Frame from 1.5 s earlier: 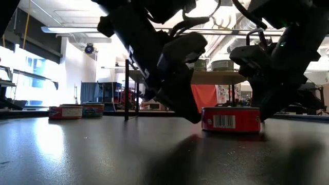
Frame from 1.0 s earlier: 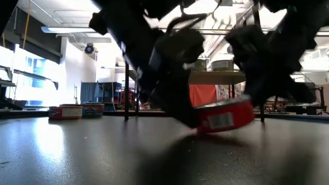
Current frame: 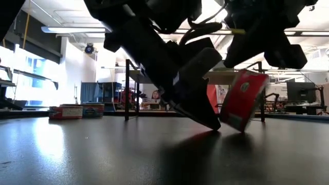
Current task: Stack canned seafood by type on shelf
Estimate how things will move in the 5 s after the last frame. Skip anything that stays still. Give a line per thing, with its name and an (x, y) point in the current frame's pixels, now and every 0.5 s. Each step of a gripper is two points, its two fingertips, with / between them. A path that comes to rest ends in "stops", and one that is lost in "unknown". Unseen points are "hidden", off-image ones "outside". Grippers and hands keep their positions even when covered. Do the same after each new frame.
red tuna can: (244, 101) (258, 108) (273, 115) (279, 120) (284, 123) (275, 109) (256, 87) (261, 99) (277, 104) (302, 105) (321, 106)
left gripper: (216, 130)/(220, 126) (216, 130)/(220, 126) (215, 130)/(220, 126) (224, 127)/(229, 122) (244, 126)/(249, 122) (236, 136)/(242, 132) (228, 134)/(233, 130) (228, 131)/(232, 127) (212, 120)/(216, 116) (187, 104)/(190, 100) (172, 88)/(176, 84)
right gripper: (224, 63)/(229, 68) (259, 85)/(266, 91) (295, 108)/(302, 114) (306, 117)/(314, 122) (303, 118)/(312, 122) (294, 89)/(303, 94) (254, 52)/(260, 58) (248, 69)/(253, 75) (266, 74)/(270, 77) (299, 70)/(303, 69) (319, 77)/(325, 73)

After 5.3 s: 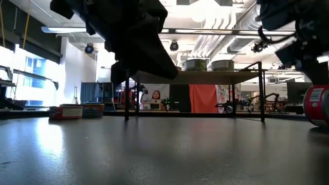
red tuna can: (326, 106) (318, 105) (235, 15) (178, 39) (169, 54) (169, 57) (168, 58) (168, 59) (170, 61) (172, 63) (173, 64)
left gripper: (172, 79)/(178, 73) (190, 47)/(194, 44) outside outside outside outside outside outside outside outside outside
right gripper: (319, 89)/(328, 86) (316, 94)/(328, 89) (231, 16)/(243, 18) (182, 43)/(186, 37) (173, 59)/(175, 53) (172, 62)/(174, 56) (171, 63)/(173, 57) (170, 63)/(172, 58) (170, 65)/(173, 58) (169, 64)/(173, 57) (168, 58)/(179, 57)

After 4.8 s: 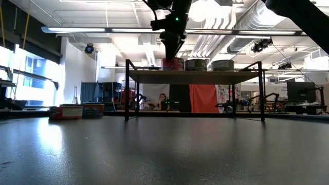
left gripper: outside outside outside outside outside outside outside outside outside (168, 73)/(173, 69) (115, 88)/(120, 84)
right gripper: (168, 62)/(174, 56) (169, 52)/(188, 59) (169, 42)/(202, 61) (170, 33)/(213, 63) outside outside outside outside outside (247, 0)/(260, 30) (198, 66)/(212, 86)

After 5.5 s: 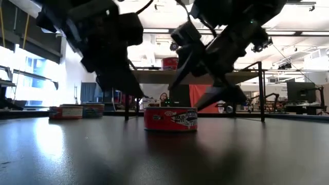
red tuna can: (171, 119) (165, 118) (160, 118) (136, 102) (139, 102) (141, 102) (150, 102) (151, 100) (165, 40) (174, 4) hidden
left gripper: (139, 99)/(144, 95) (143, 106)/(148, 102) (148, 113)/(153, 109) (121, 126)/(125, 122) (109, 121)/(113, 118) (93, 102)/(97, 98) (83, 84)/(87, 80) (83, 80)/(87, 77) (90, 53)/(93, 49) (94, 36)/(97, 32) (94, 36)/(97, 32)
right gripper: (170, 89)/(194, 109) (166, 87)/(189, 110) (161, 85)/(184, 112) (150, 34)/(166, 72) (146, 45)/(164, 76) (137, 59)/(158, 73) (135, 91)/(167, 86) (149, 94)/(165, 85) (159, 35)/(172, 37) (166, 0)/(176, 8) outside

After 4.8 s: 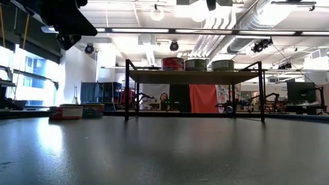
red tuna can: hidden hidden (172, 0) (174, 7) (177, 27) (176, 44) (175, 51) stops
left gripper: (94, 36)/(97, 32) (94, 36)/(97, 32) (94, 36)/(97, 32) (98, 29)/(100, 26) (114, 25)/(116, 21) (125, 20)/(127, 16) (126, 14)/(128, 11) (126, 16)/(128, 12) (127, 19)/(129, 15) (127, 20)/(129, 17) (127, 21)/(129, 18)
right gripper: outside outside (171, 0)/(179, 2) (176, 1)/(182, 10) (180, 18)/(183, 31) (179, 38)/(181, 49) (178, 45)/(178, 56) (177, 44)/(177, 56) (176, 43)/(177, 57) (174, 41)/(177, 55) (171, 38)/(177, 53)

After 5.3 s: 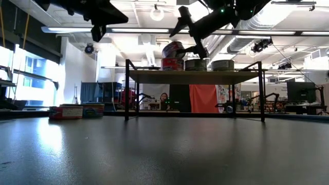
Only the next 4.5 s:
left gripper: (126, 22)/(129, 18) (126, 23)/(129, 19) (132, 23)/(134, 19) (154, 35)/(156, 31) (173, 46)/(174, 43) (177, 51)/(179, 48) (173, 55)/(175, 51) (167, 33)/(169, 30) (142, 19)/(143, 15) (133, 21)/(135, 17)
right gripper: (170, 36)/(176, 51) (168, 39)/(176, 54) (168, 41)/(174, 55) (167, 41)/(172, 55) (167, 41)/(173, 55) (167, 38)/(173, 53) (167, 32)/(174, 49) (173, 18)/(180, 37) (171, 3)/(178, 25) (171, 0)/(177, 7)

